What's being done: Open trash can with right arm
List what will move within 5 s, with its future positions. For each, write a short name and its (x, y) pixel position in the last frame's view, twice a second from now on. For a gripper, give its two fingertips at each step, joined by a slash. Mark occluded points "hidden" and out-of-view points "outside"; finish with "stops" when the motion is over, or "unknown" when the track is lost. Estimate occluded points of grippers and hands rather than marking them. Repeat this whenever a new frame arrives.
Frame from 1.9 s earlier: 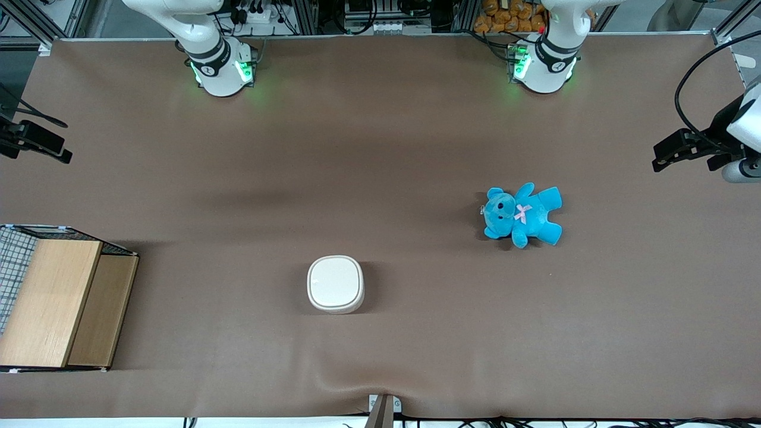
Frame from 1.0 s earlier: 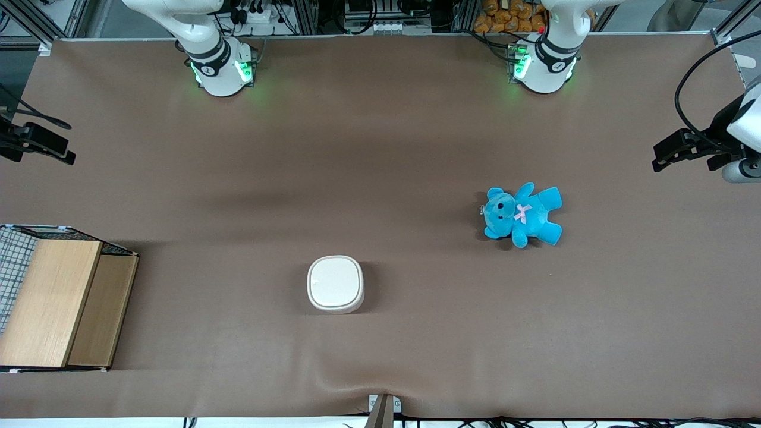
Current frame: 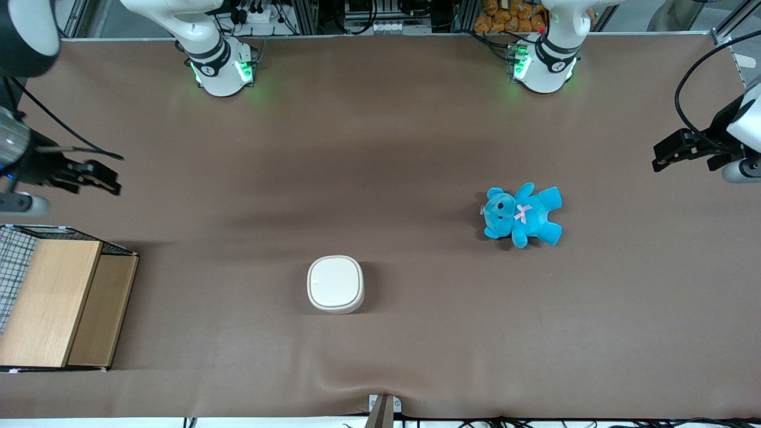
left black gripper: (120, 187)/(119, 194) (163, 215)/(161, 223) (212, 240)/(210, 247) (247, 253)/(244, 259) (281, 266)/(278, 271) (302, 273)/(300, 278) (312, 275)/(309, 280) (320, 277)/(317, 282) (321, 280)/(319, 285) stops

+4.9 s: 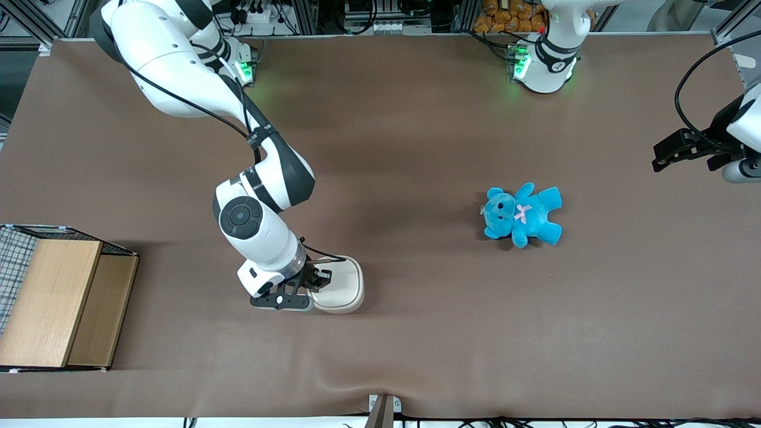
left black gripper: (323, 283)/(321, 288) (323, 284)/(321, 289) (322, 284)/(320, 289) (330, 278)/(328, 283) (348, 269)/(345, 274) (366, 255)/(364, 261) (344, 250)/(340, 258) (300, 233)/(296, 240) (249, 215)/(246, 223) (179, 200)/(177, 208) (120, 183)/(118, 191)

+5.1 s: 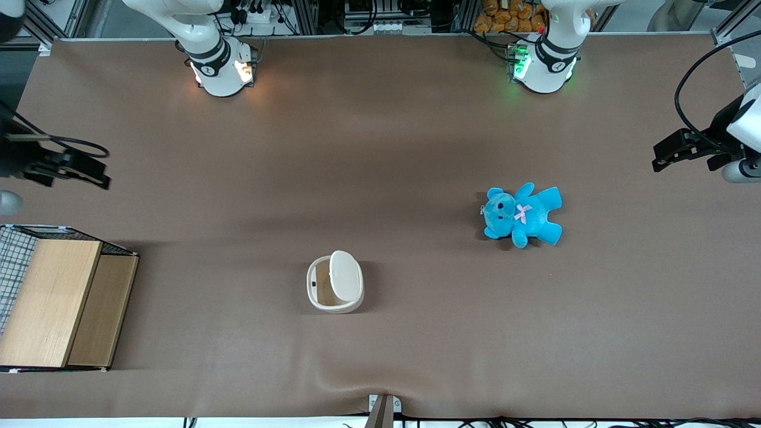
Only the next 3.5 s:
left black gripper: (111, 180)/(108, 188) (65, 149)/(63, 157) stops

